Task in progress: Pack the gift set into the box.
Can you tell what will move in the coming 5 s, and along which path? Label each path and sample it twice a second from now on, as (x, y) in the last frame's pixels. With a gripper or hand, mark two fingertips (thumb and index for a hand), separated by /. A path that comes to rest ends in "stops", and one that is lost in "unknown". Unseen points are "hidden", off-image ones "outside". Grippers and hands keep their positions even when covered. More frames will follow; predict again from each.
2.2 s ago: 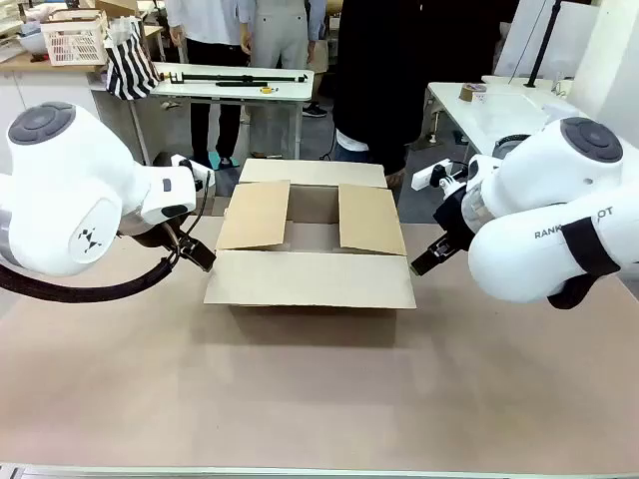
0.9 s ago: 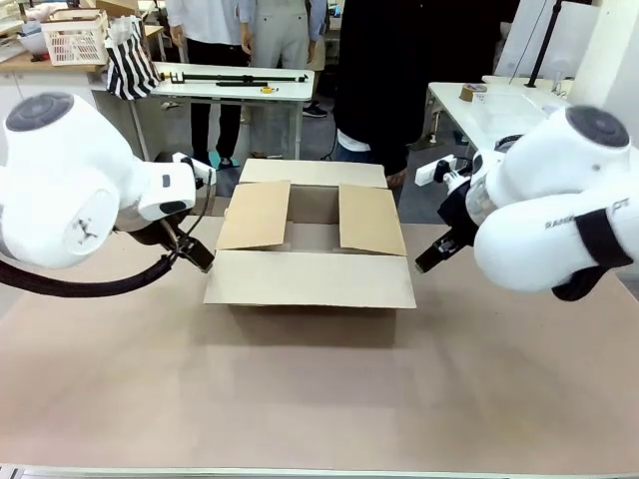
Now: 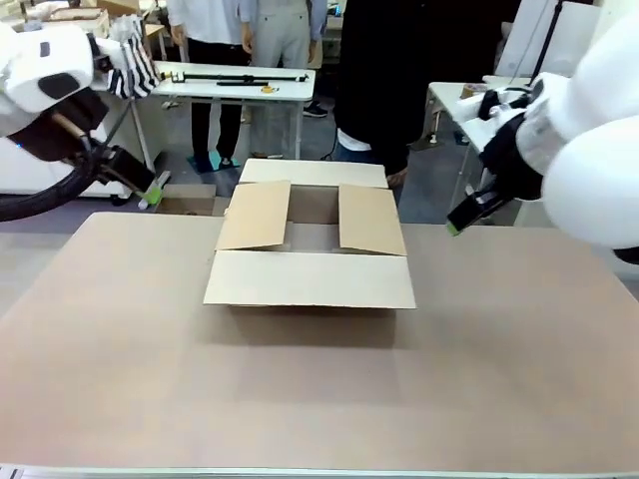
small translucent plastic box: hidden (560, 116) (560, 116) (560, 116) (560, 104) (553, 96) (526, 103) (527, 119) stops
hand on the left: (405, 172)/(401, 183) (402, 172)/(398, 183) (406, 171)/(401, 182) (431, 187)/(425, 196) (424, 179)/(419, 188) (420, 173)/(415, 182) (424, 173)/(419, 181) (409, 176)/(404, 185) (419, 176)/(414, 185) (486, 137)/(489, 144) (535, 126)/(539, 137)
hand on the right: outside outside outside (501, 65)/(511, 61) (528, 82)/(542, 74) (543, 95)/(561, 85) (516, 98)/(534, 92) (516, 114)/(535, 110) (519, 112)/(536, 106) (491, 92)/(504, 87) outside
robot's left gripper: (143, 228)/(102, 212) (52, 128)/(51, 160) (21, 175)/(25, 221) (1, 148)/(12, 199) (8, 154)/(16, 203) (212, 168)/(174, 186) (266, 200)/(221, 200) (266, 200)/(221, 200) (272, 210)/(227, 205) (294, 224)/(246, 221) (317, 239)/(272, 230)
robot's right gripper: (477, 230)/(436, 252) (529, 214)/(503, 195) outside outside outside stops

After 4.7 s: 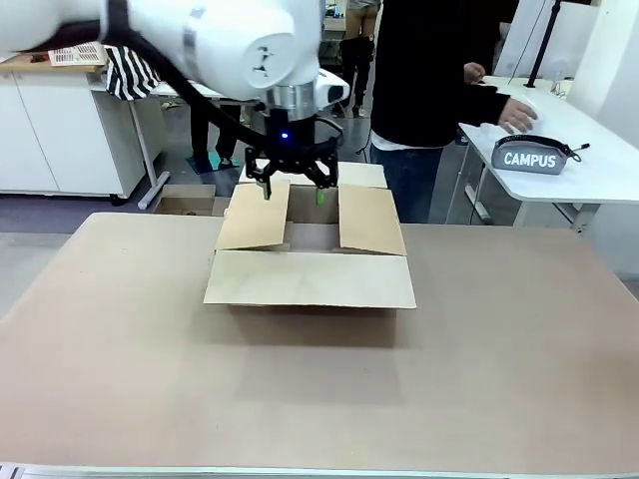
grey CAMPUS pencil case: (529, 155) (531, 155) (541, 84) (518, 73) (512, 70) hidden (500, 117) stops
yellow and black highlighter: hidden hidden (522, 155) (522, 155) (522, 155) (522, 155) (522, 155) (522, 155) (522, 155) (536, 137) hidden
hand on the left: (528, 112)/(537, 118) (539, 135)/(540, 150) (552, 67)/(552, 83) (526, 55)/(525, 68) (522, 59)/(522, 69) (522, 87)/(522, 100) (506, 103)/(507, 115) (509, 102)/(508, 114) (514, 138)/(520, 144) (534, 135)/(539, 139) (525, 94)/(530, 98)
hand on the right: (473, 81)/(483, 77) outside outside outside (483, 52)/(494, 55) (500, 66)/(510, 71) outside outside (474, 85)/(484, 89) outside outside
robot's left gripper: (307, 228)/(260, 223) (312, 246)/(268, 234) (288, 254)/(248, 235) (275, 254)/(236, 233) (263, 229)/(223, 207) (236, 210)/(193, 188) (210, 220)/(161, 207) (199, 220)/(148, 220) (200, 222)/(155, 234) (196, 225)/(154, 241) (198, 225)/(155, 241)

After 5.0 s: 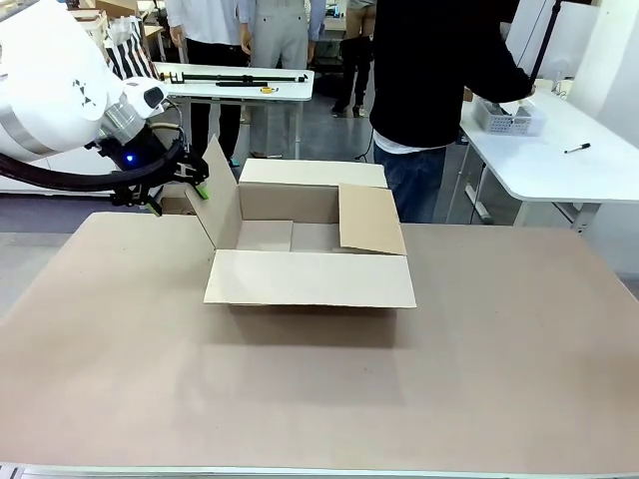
robot's right gripper: outside (474, 200)/(444, 172) (427, 226)/(391, 216) (400, 248)/(354, 239) (365, 228)/(320, 235) (383, 233)/(341, 250) (364, 235)/(323, 249) (371, 242)/(333, 257) (395, 212)/(354, 228) (443, 215)/(396, 225) (441, 220)/(394, 229)

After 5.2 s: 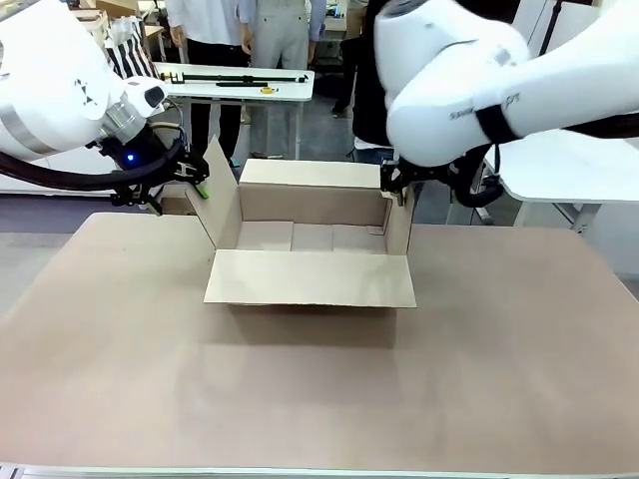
grey CAMPUS pencil case: hidden hidden hidden (340, 119) (330, 156) (320, 194) (313, 224) stops
white plastic basket: hidden hidden hidden (339, 131) (329, 167) (319, 203) (310, 232) stops
small translucent plastic box: hidden hidden hidden (313, 139) (300, 178) (287, 217) (277, 249) stops
hand on the left: outside outside outside (287, 117)/(279, 128) (273, 154)/(264, 164) (259, 190)/(248, 201) (248, 219)/(235, 229) (250, 218)/(234, 229) outside outside outside
hand on the right: outside outside outside (393, 116)/(399, 126) (385, 154)/(394, 165) (378, 191)/(389, 204) (371, 221)/(385, 235) (370, 219)/(386, 237) outside outside outside
robot's right gripper: (439, 221)/(392, 223) (457, 233)/(412, 223) stops

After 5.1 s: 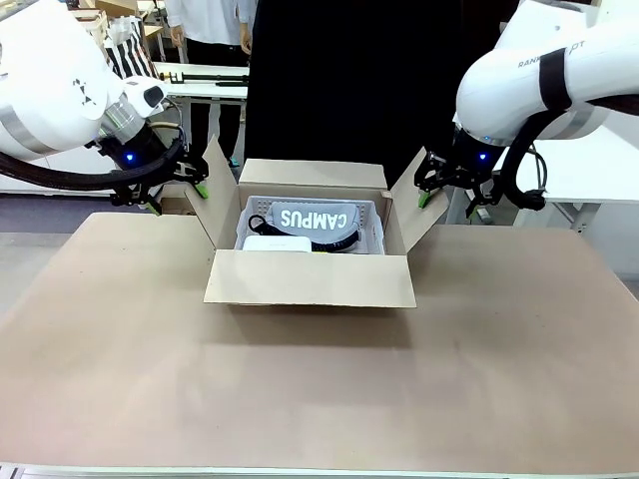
brown cardboard box: (312, 236) (312, 237) (312, 239) (312, 240) (312, 240) (312, 244) (312, 243) (312, 242) (309, 256) (307, 271) (308, 273)
hand on the left: outside outside outside (209, 185)/(194, 193) (226, 180)/(223, 191) (247, 182)/(237, 198) (221, 225)/(213, 247) (248, 215)/(245, 234) (267, 207)/(245, 224) (276, 204)/(237, 220) (275, 206)/(242, 220)
hand on the right: outside outside (401, 203)/(415, 209) (402, 186)/(425, 192) (395, 183)/(403, 197) (381, 186)/(395, 200) (347, 190)/(360, 203) (341, 190)/(351, 204) (344, 211)/(360, 223) (347, 231)/(370, 242) (350, 226)/(373, 238)
robot's left gripper: (198, 224)/(155, 240) (200, 199)/(158, 217) (74, 120)/(79, 178) outside/(15, 168) outside/(25, 167) stops
robot's right gripper: (457, 238)/(412, 227) (457, 213)/(413, 196) (564, 173)/(557, 106) (605, 177)/(622, 103) (604, 172)/(617, 96) stops

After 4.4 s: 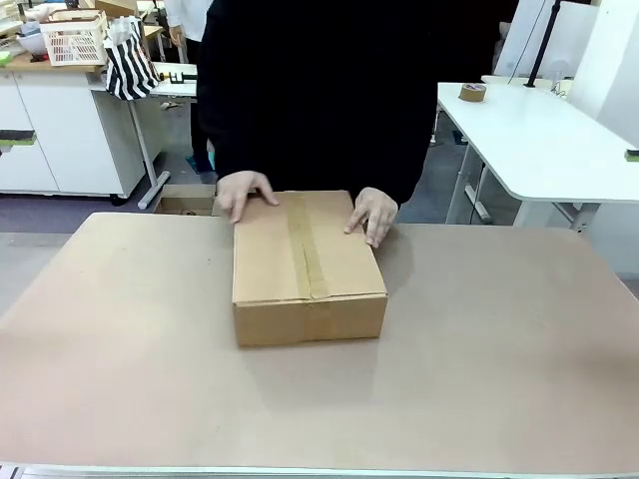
hand on the left: (277, 204)/(236, 221) (276, 206)/(241, 220) (275, 208)/(246, 219) stops
hand on the right: (346, 232)/(369, 242) (350, 227)/(372, 239) (353, 222)/(375, 236) (356, 217)/(377, 233) stops
robot's left gripper: outside/(25, 170) outside/(25, 170) outside/(25, 170) outside/(25, 170) outside/(25, 170) (103, 147)/(111, 177) (189, 149)/(173, 135) (190, 142)/(172, 123) (231, 241)/(243, 215) (243, 297)/(252, 264) (253, 303)/(260, 265)
robot's right gripper: (606, 173)/(619, 98) (606, 173)/(619, 98) (606, 173)/(619, 98) (606, 174)/(619, 98) (606, 174)/(619, 98) (522, 176)/(525, 112) (437, 179)/(431, 162) (438, 185)/(429, 171) (363, 197)/(360, 220) (322, 244)/(325, 272) (319, 267)/(322, 294)

